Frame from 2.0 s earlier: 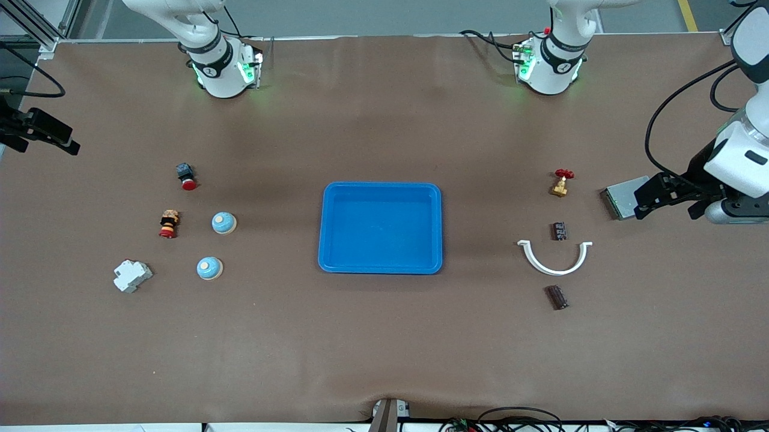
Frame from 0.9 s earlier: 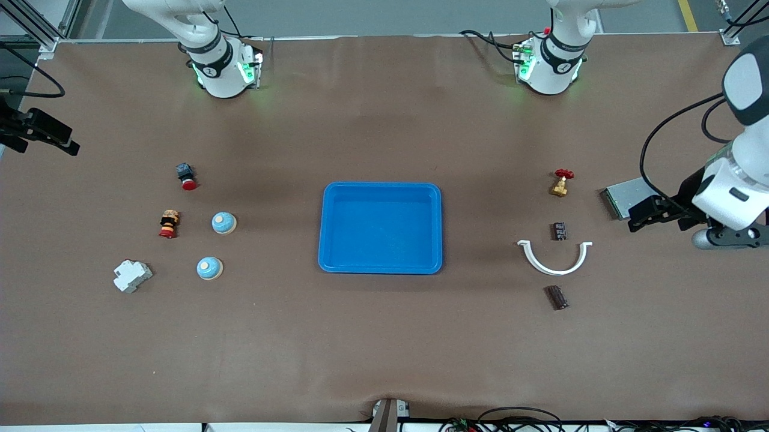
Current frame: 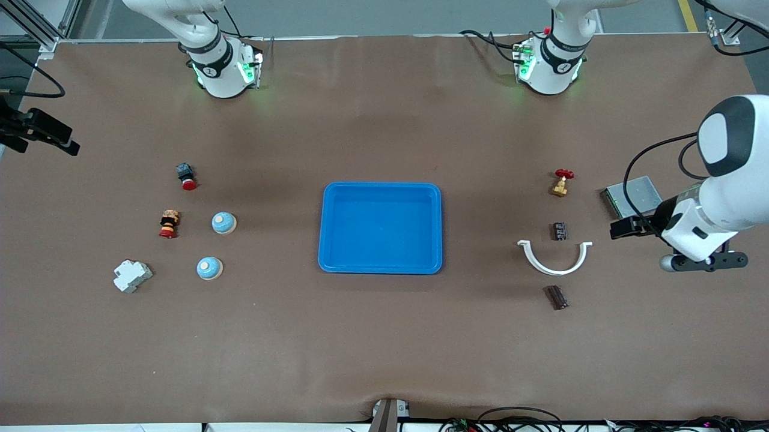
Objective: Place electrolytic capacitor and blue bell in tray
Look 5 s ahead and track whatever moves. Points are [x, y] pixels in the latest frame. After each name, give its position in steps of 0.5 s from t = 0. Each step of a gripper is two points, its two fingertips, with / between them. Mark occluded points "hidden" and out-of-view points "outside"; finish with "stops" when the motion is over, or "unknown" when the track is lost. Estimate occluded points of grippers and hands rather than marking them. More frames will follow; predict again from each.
robot's left gripper: [613, 235]/[653, 232] [599, 233]/[637, 231] [601, 236]/[638, 232] [596, 257]/[631, 248] [579, 262]/[612, 253] [556, 253]/[587, 246] [548, 239]/[579, 233] [545, 231]/[576, 226] [545, 228]/[575, 223] [542, 228]/[572, 223] [548, 227]/[563, 225]
robot's right gripper: [28, 149]/[76, 151] [28, 149]/[76, 151] [28, 149]/[76, 151] [32, 149]/[79, 152] [32, 149]/[80, 152] [25, 149]/[73, 152] [26, 152]/[74, 154] [24, 156]/[72, 158] [31, 152]/[78, 154] [45, 148]/[91, 150] [47, 148]/[93, 150]

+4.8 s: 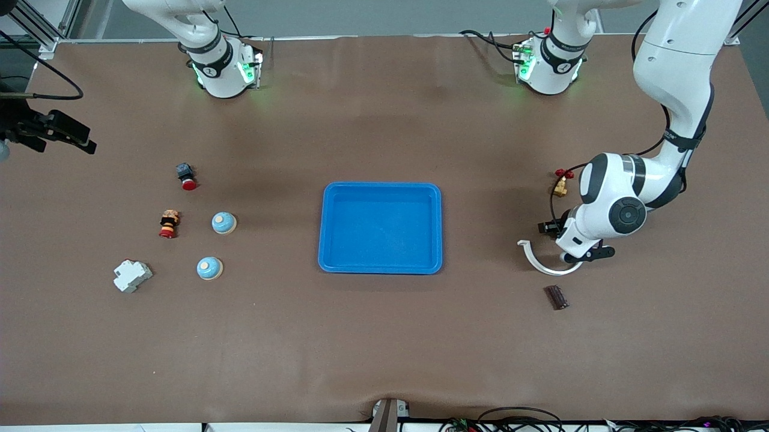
black electrolytic capacitor: [559, 230] [557, 234] [546, 236] [505, 232] [445, 221] [413, 217] hidden hidden hidden hidden [413, 224]
robot's left gripper: [544, 228]/[568, 224] [551, 228]/[561, 226] [553, 238]/[564, 235] [507, 230]/[518, 224] [450, 217]/[460, 209] [409, 220]/[418, 212] [405, 223]/[414, 216] [405, 223]/[413, 216] [402, 228]/[417, 216] [414, 231]/[442, 213] [483, 236]/[519, 224]
robot's right gripper: [47, 148]/[93, 149] [46, 148]/[93, 150] [46, 148]/[93, 150] [60, 158]/[105, 160] [98, 179]/[137, 182] [145, 196]/[178, 201] [190, 203]/[219, 210] [201, 212]/[229, 220] [206, 219]/[233, 227] [212, 223]/[231, 228] [226, 218]/[245, 225]

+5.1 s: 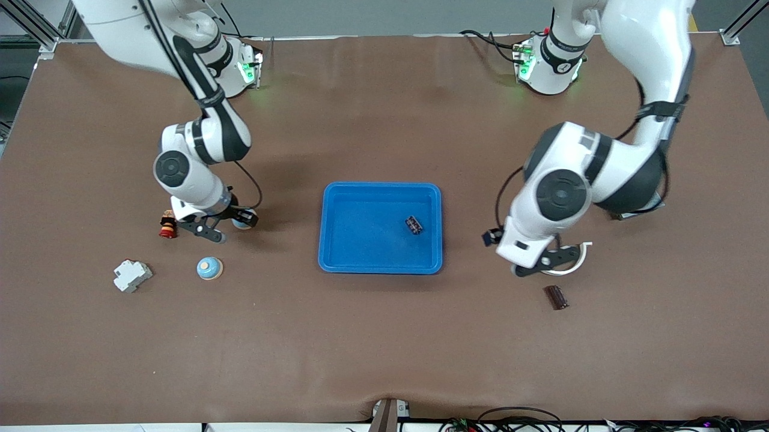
black electrolytic capacitor: [556, 296] [556, 296] [556, 296] [556, 296] [556, 296] [557, 297] [557, 297] [534, 279] [453, 266] [420, 263] [412, 260]
blue bell: [244, 218] [294, 212] [326, 199] [341, 204] [351, 208] stops
robot's left gripper: [495, 240]/[532, 227] [563, 263]/[600, 253] [565, 293]/[597, 282] [549, 302]/[579, 292] [540, 305]/[569, 296] [547, 304]/[559, 300] [555, 305]/[566, 301] [528, 282]/[539, 275] [443, 266]/[452, 258] [420, 269]/[428, 260] [411, 264]/[417, 254]
robot's right gripper: [233, 216]/[252, 223] [283, 208]/[301, 219] [318, 192]/[335, 204] [338, 193]/[353, 206] [344, 202]/[359, 216] [346, 203]/[360, 217] [346, 204]/[361, 218] [337, 206]/[357, 227] [288, 214]/[312, 232] [225, 218]/[252, 230] [190, 232]/[220, 238]

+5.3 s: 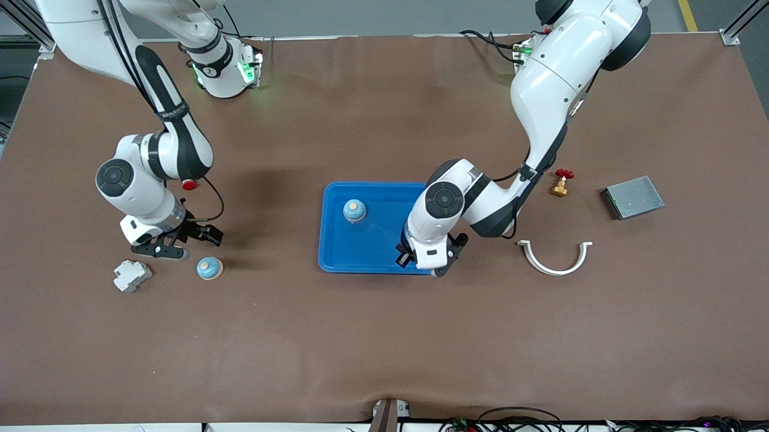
blue bell: [209, 268] [209, 268] [209, 268] [208, 268] [207, 269] [211, 269] [247, 258] [288, 242] [314, 235] [334, 233] [343, 235]
robot's left gripper: [405, 259]/[411, 249] [409, 259]/[416, 250] [406, 265]/[418, 249] [424, 267]/[448, 243] [486, 254]/[520, 235] [566, 231]/[606, 221] [590, 223]/[628, 217] [606, 222]/[644, 216] [631, 229]/[673, 222] [622, 227]/[666, 225] [633, 229]/[679, 228]
robot's right gripper: [186, 241]/[217, 244] [191, 256]/[222, 259] [194, 262]/[224, 265] [191, 266]/[221, 270] [194, 269]/[221, 272] [198, 270]/[219, 274] [237, 256]/[256, 263] [281, 235]/[300, 246] [311, 223]/[327, 236] [329, 226]/[344, 240] [336, 229]/[351, 243]

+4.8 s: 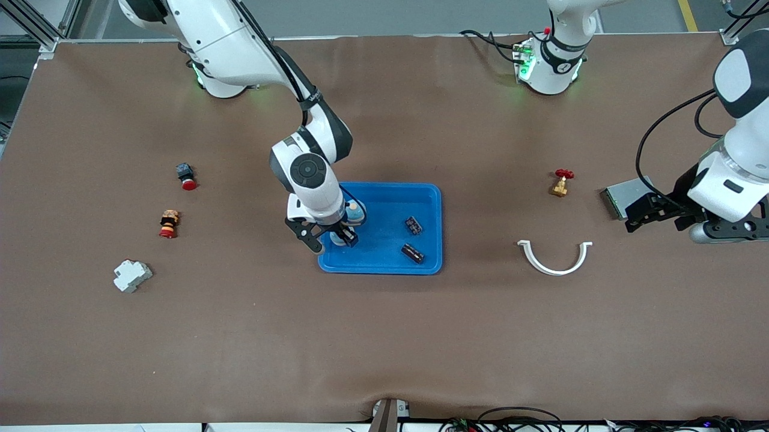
robot's left gripper: [630, 229]/[675, 227] [636, 230]/[682, 228] [628, 234]/[673, 232] [629, 235]/[675, 233] [631, 235]/[678, 233] [641, 233]/[689, 230] [669, 207]/[719, 202] [665, 184]/[716, 180] [653, 184]/[704, 185] [653, 188]/[704, 189] [658, 192]/[709, 193]
robot's right gripper: [334, 228]/[349, 242] [339, 228]/[354, 242] [341, 231]/[356, 245] [342, 232]/[356, 246] [338, 230]/[359, 251] [335, 231]/[357, 254] [285, 245]/[313, 265] [223, 258]/[255, 273] [122, 254]/[159, 263] [86, 232]/[127, 240] [48, 205]/[93, 209]

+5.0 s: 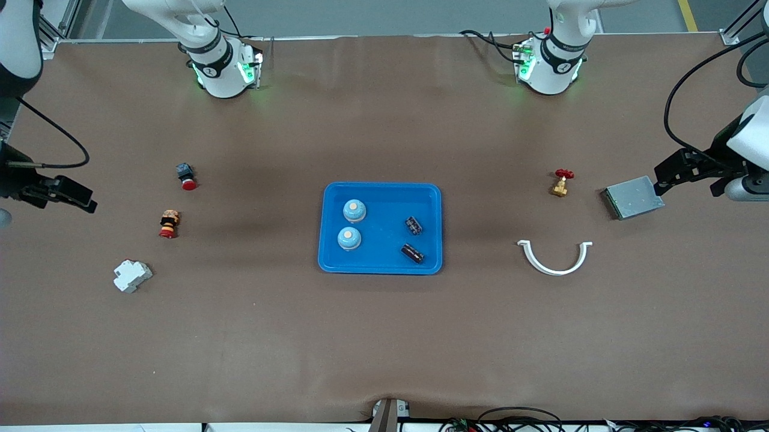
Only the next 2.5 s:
robot's right gripper: [48, 205]/[93, 209] [26, 185]/[74, 189] [15, 173]/[64, 177] [20, 165]/[69, 168] [32, 154]/[79, 156] [32, 151]/[79, 154]

